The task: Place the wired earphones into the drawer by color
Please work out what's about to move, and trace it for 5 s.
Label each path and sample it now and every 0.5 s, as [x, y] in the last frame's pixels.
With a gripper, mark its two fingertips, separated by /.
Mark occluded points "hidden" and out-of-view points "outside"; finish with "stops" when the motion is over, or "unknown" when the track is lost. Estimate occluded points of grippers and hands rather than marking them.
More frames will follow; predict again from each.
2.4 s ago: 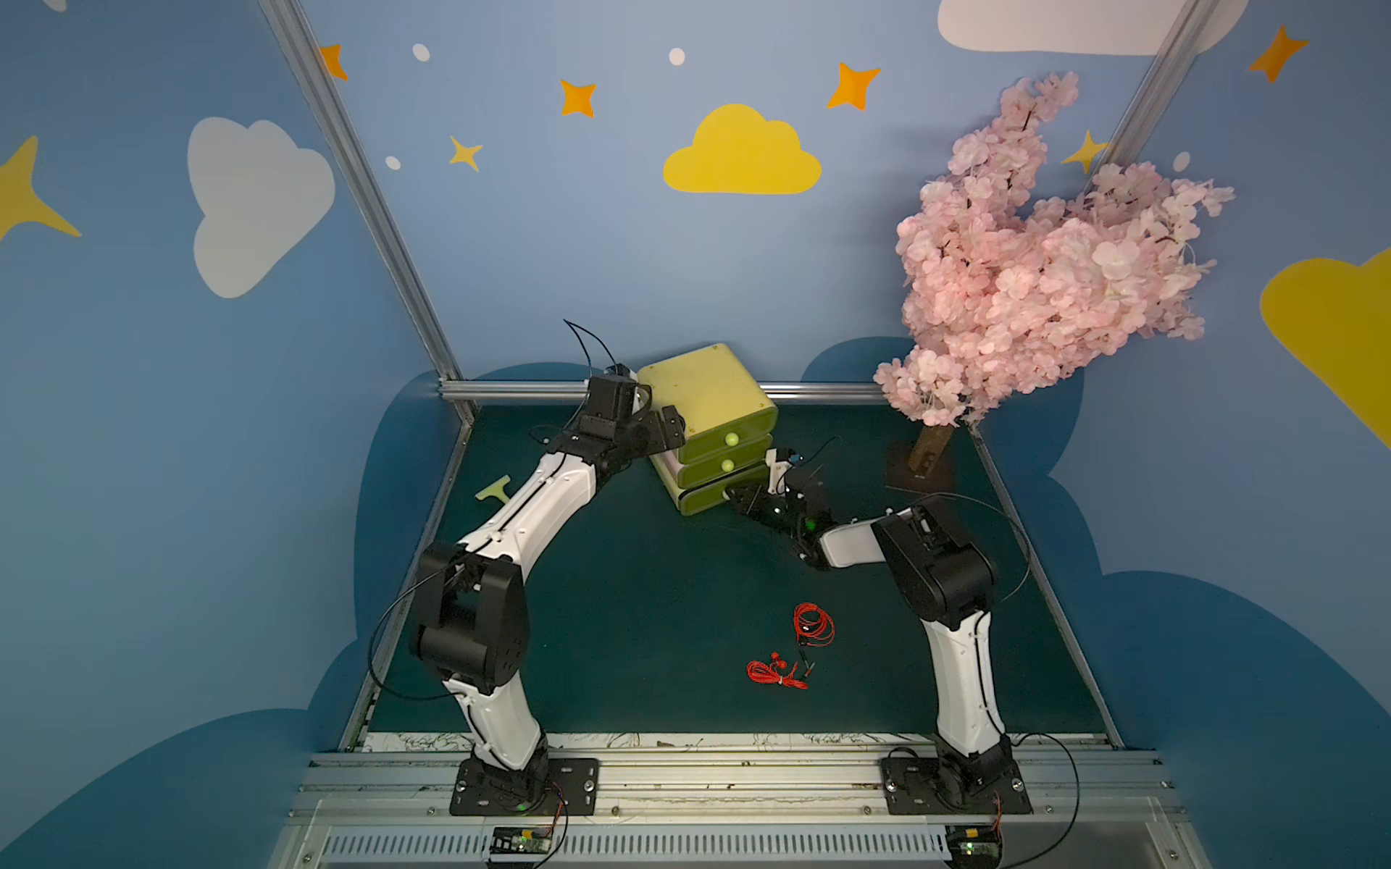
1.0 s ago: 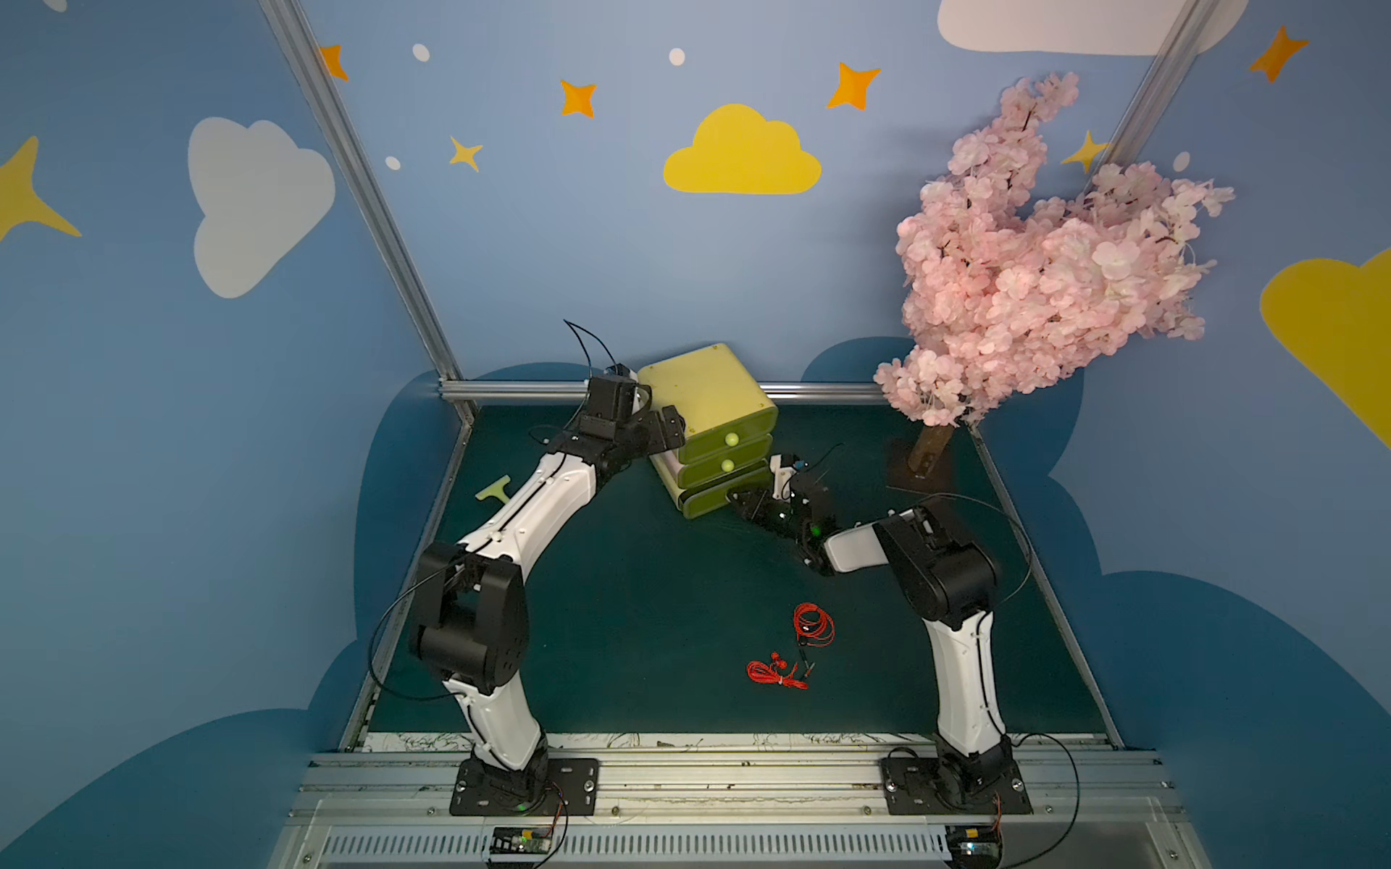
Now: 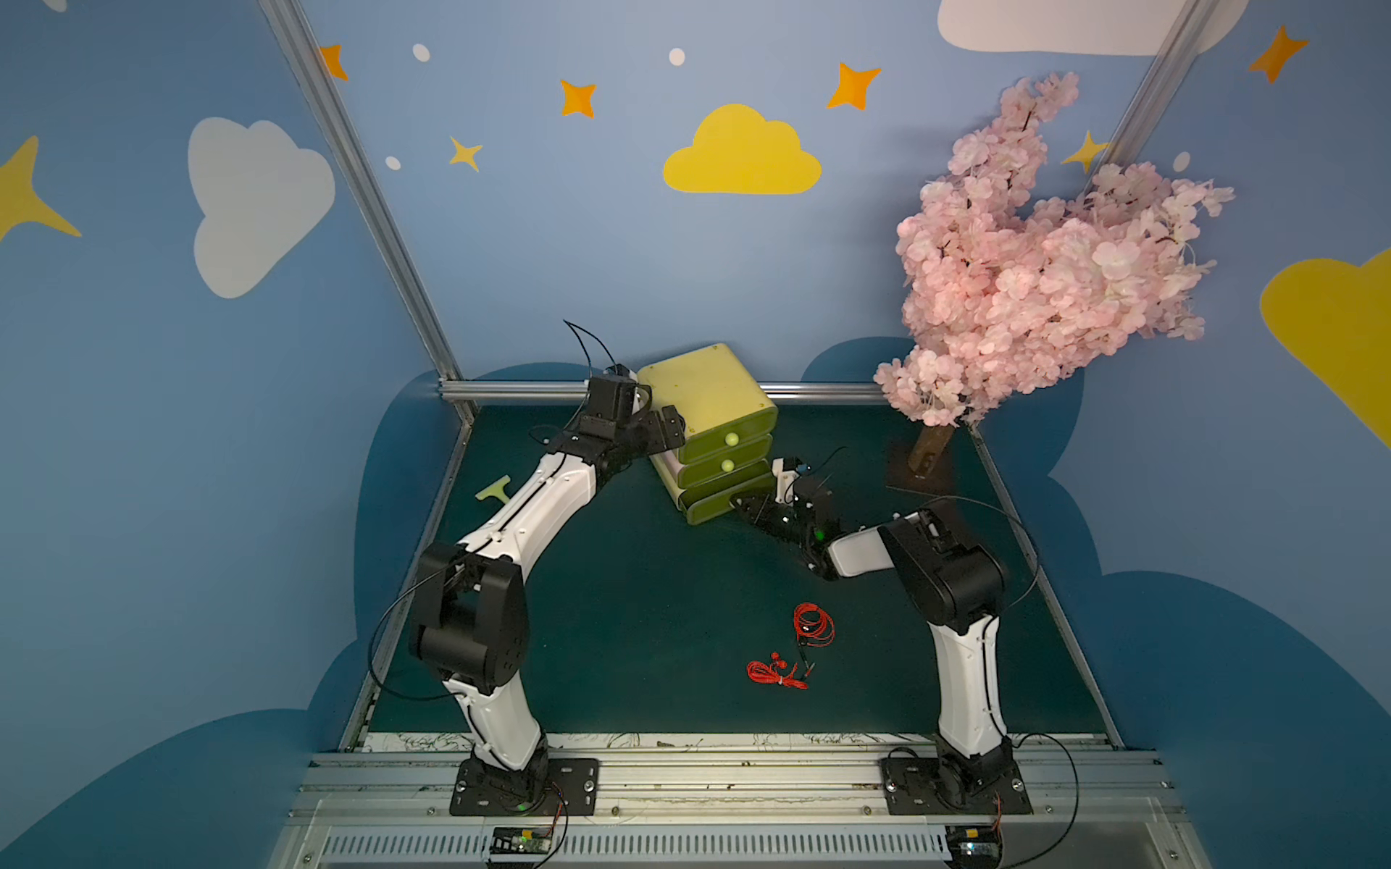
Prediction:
green bottom drawer: [719, 480] [732, 498] [738, 508] stops
left gripper: [682, 419]/[687, 434] [682, 419]/[687, 434] [682, 419]/[687, 434] [668, 430]/[673, 448] [647, 492]/[652, 512] [652, 554]/[654, 576] stops
right gripper: [737, 500]/[735, 508] [749, 518]/[747, 527] [756, 527]/[754, 536] [767, 526]/[764, 543] [794, 543]/[797, 567] [809, 584]/[815, 613] [789, 603]/[800, 633] [786, 602]/[802, 631] [791, 605]/[804, 629] [794, 612]/[803, 627] [793, 596]/[799, 607]

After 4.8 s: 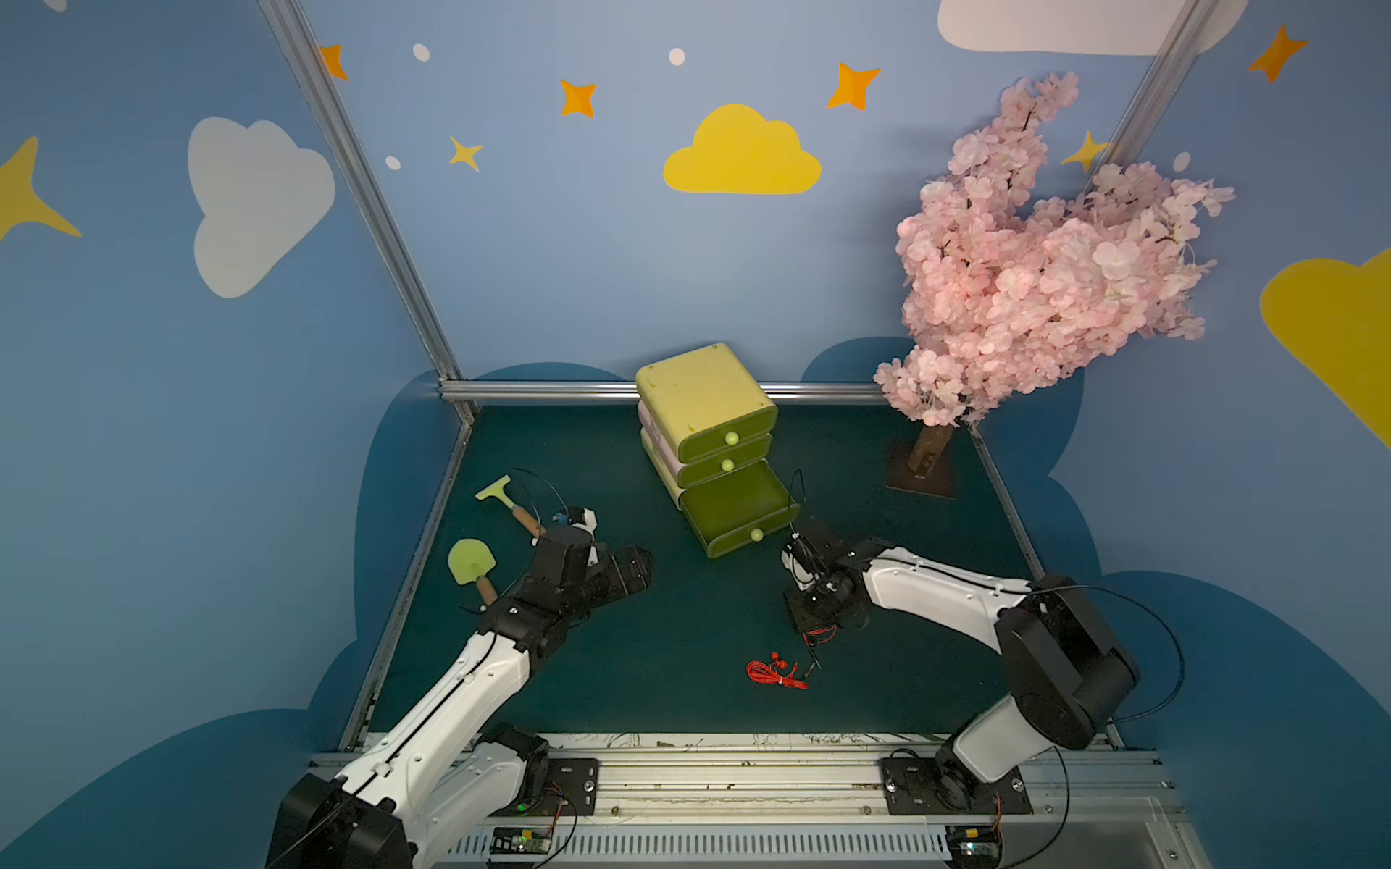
round coil of red earphones: [815, 621] [802, 587] [778, 508] [748, 484] [735, 480] [733, 491] [745, 497] [758, 500] stops
left gripper: [648, 558]/[650, 578] [646, 561]/[648, 580] [648, 563]/[650, 582] [648, 567]/[650, 584] [650, 571]/[652, 591] [654, 574]/[656, 593] [669, 584]/[669, 603] [694, 603]/[690, 622] [736, 629]/[728, 651] [773, 655]/[758, 681] [785, 672]/[762, 703]
right gripper: [796, 615]/[802, 626] [789, 567]/[793, 578] [772, 498]/[776, 508] [743, 478]/[748, 489] [730, 474]/[733, 484] [728, 482]/[730, 493] [732, 478]/[736, 501] [737, 490]/[743, 516] [782, 525]/[789, 554] [824, 554]/[831, 585] [844, 563]/[850, 595]

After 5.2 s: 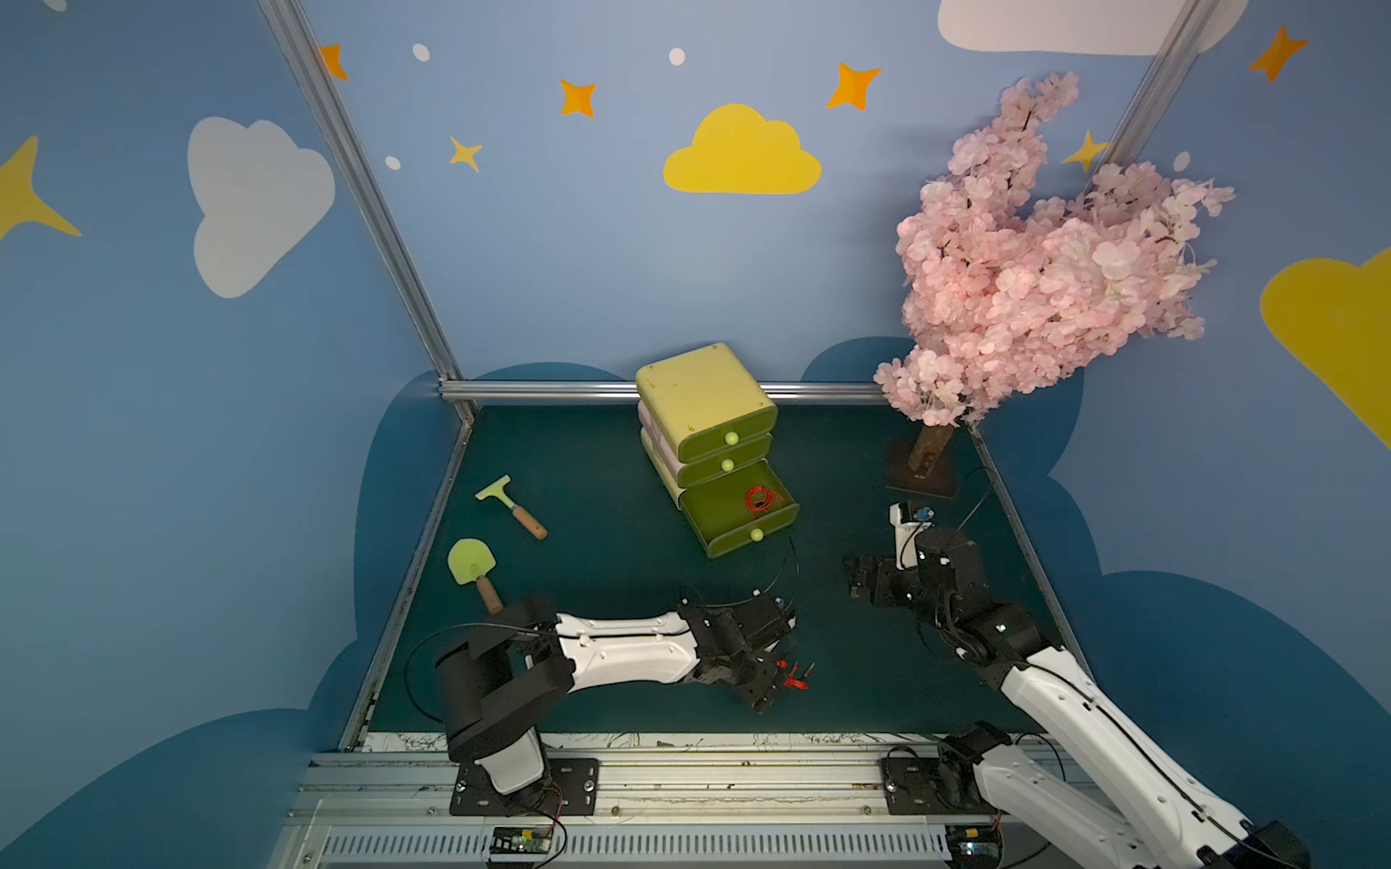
oblong bundle of red earphones: [778, 673] [780, 673] [789, 671] hidden hidden hidden hidden hidden hidden hidden [737, 513]
left gripper: [782, 676]/[759, 708] [785, 678]/[759, 708] [785, 680]/[761, 706] [779, 685]/[762, 703] [775, 688]/[763, 702] [769, 682]/[756, 695] [765, 628]/[752, 641] [752, 554]/[741, 567] [748, 537]/[735, 551] [748, 525]/[731, 542] [744, 505]/[726, 526]
right gripper: [848, 563]/[852, 595] [848, 563]/[852, 595] [848, 563]/[852, 595] [849, 564]/[853, 596] [850, 565]/[854, 597] [850, 565]/[854, 597] [848, 565]/[852, 597] [845, 569]/[852, 602] [833, 560]/[839, 591] [810, 542]/[815, 570] [786, 528]/[790, 552]

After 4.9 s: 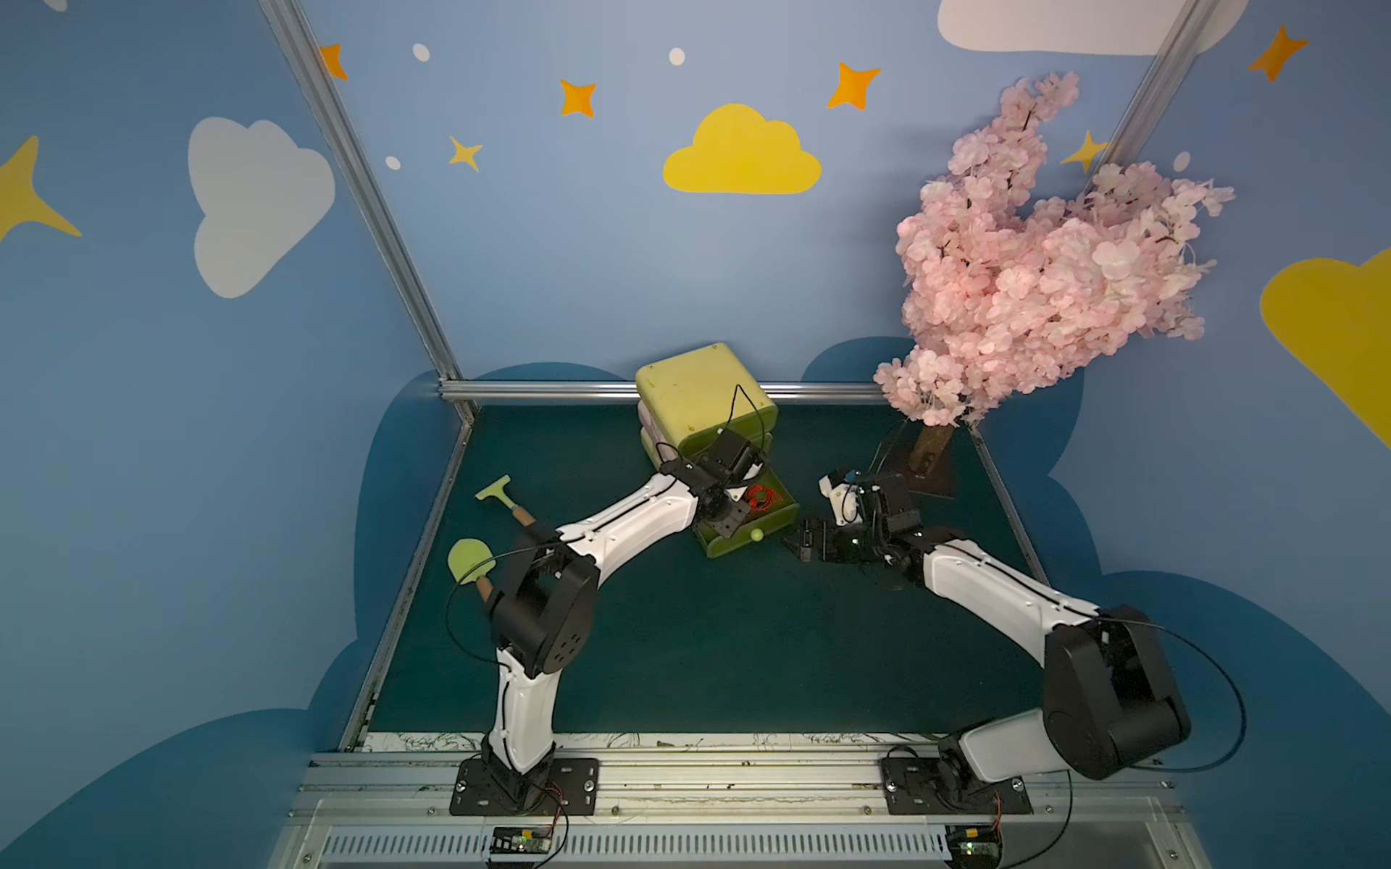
green bottom drawer: [739, 508] [739, 508] [739, 508] [739, 508] [737, 507] [730, 498] [722, 486] [714, 474] stops
left gripper: [748, 515]/[728, 534] [729, 465]/[717, 491] [706, 411]/[704, 437] [727, 400]/[725, 414] [736, 401]/[733, 412] [737, 402]/[735, 413] [736, 402]/[734, 413] [735, 402]/[733, 413] [733, 402]/[731, 413] [730, 400]/[728, 413] [686, 457]/[685, 478]
right gripper: [791, 528]/[796, 554] [766, 526]/[769, 543] [752, 519]/[754, 532] [743, 516]/[746, 527] [739, 512]/[742, 523] [731, 501]/[733, 512] [723, 490]/[725, 501] [720, 487]/[720, 498] [716, 487]/[716, 498] [717, 491]/[717, 504] [756, 510]/[757, 530]

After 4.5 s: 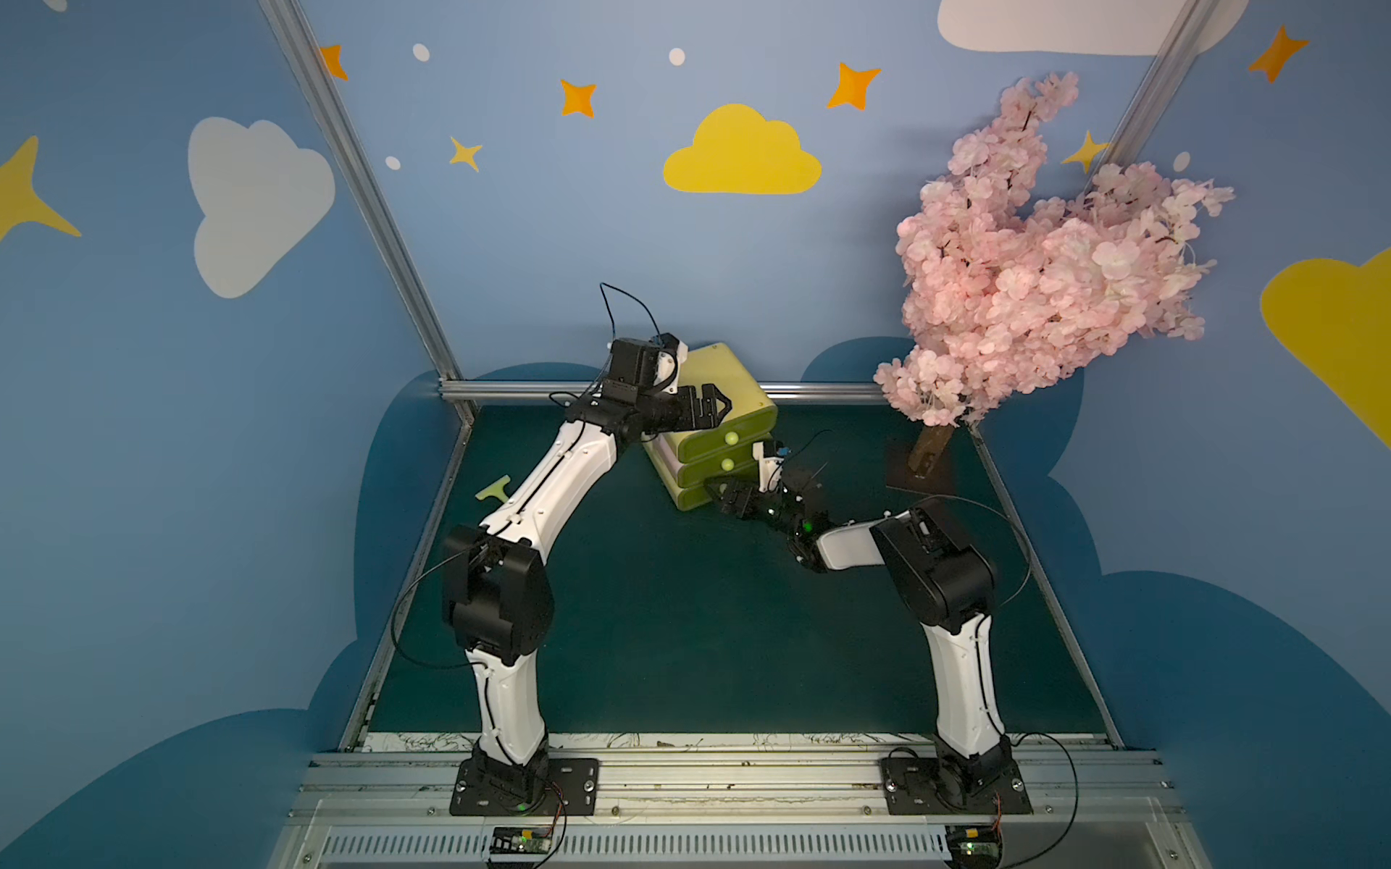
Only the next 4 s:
left gripper: [730, 400]/[728, 413] [686, 457]/[685, 478] [642, 513]/[641, 543] [611, 550]/[611, 584] [585, 545]/[585, 574] stops
right gripper: [717, 491]/[717, 504] [756, 510]/[757, 530] [794, 529]/[797, 556] [843, 552]/[848, 587] [869, 563]/[874, 593] [896, 547]/[898, 576] [887, 544]/[889, 570] stops

